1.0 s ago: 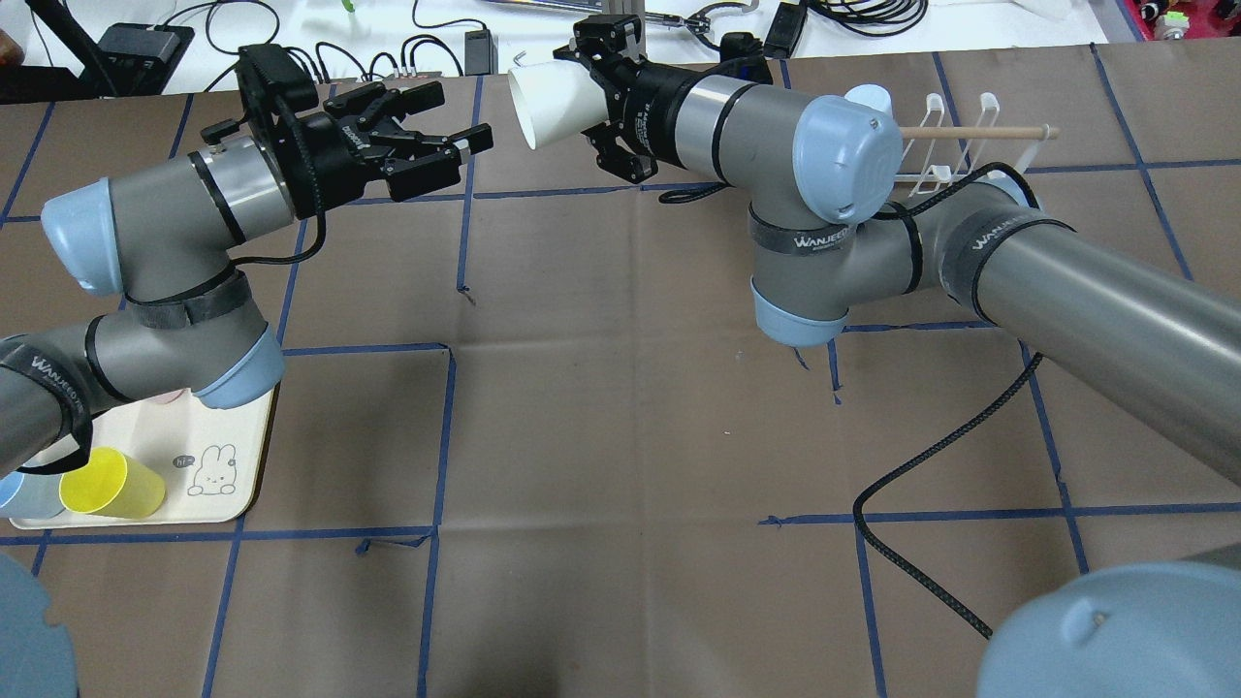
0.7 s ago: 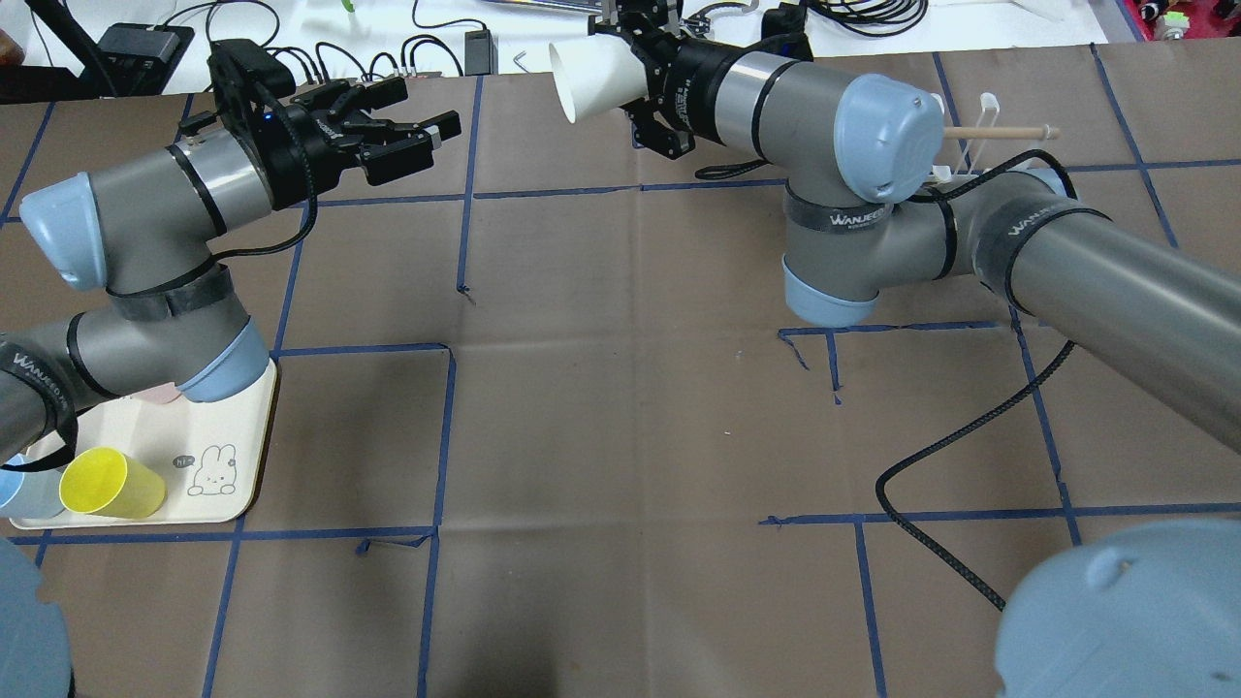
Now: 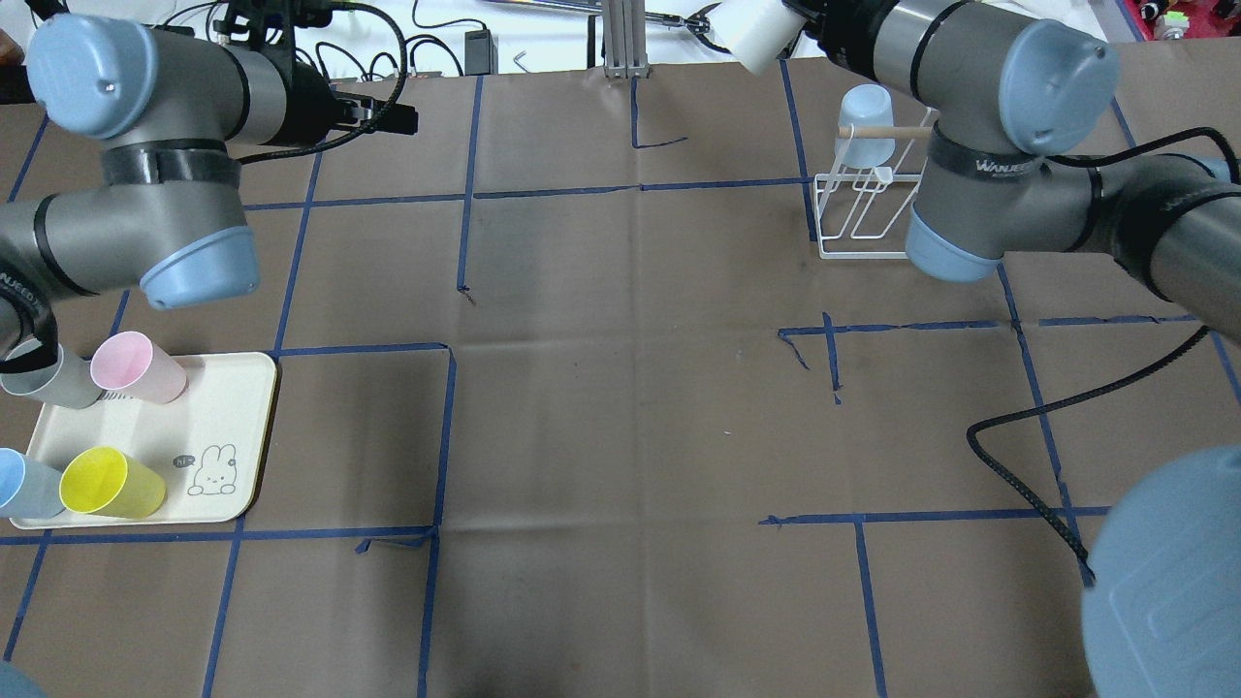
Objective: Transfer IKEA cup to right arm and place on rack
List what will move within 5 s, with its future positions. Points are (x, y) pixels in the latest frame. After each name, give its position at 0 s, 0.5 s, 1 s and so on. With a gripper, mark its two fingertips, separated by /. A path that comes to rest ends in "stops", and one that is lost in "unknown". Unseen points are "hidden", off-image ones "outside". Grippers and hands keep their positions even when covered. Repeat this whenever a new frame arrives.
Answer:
white cup: (758, 31) (847, 36) (935, 42) (1019, 47) (1008, 67) (991, 93) (971, 126) (971, 126) (971, 126) (971, 126) hidden
robot's left gripper: (343, 114)/(412, 122) (318, 192)/(400, 190) (286, 246)/(380, 241) (287, 248)/(382, 242) (285, 246)/(380, 240) (280, 243)/(376, 239) (278, 240)/(374, 236) (278, 241)/(374, 236) (278, 246)/(374, 241) stops
robot's right gripper: outside/(782, 4) outside outside (992, 12)/(1039, 3) (979, 39)/(1024, 31) (966, 62)/(1011, 55) (961, 64)/(1023, 54) (973, 45)/(1037, 38) (999, 53)/(1073, 49) (974, 93)/(1060, 97) (881, 189)/(983, 193)

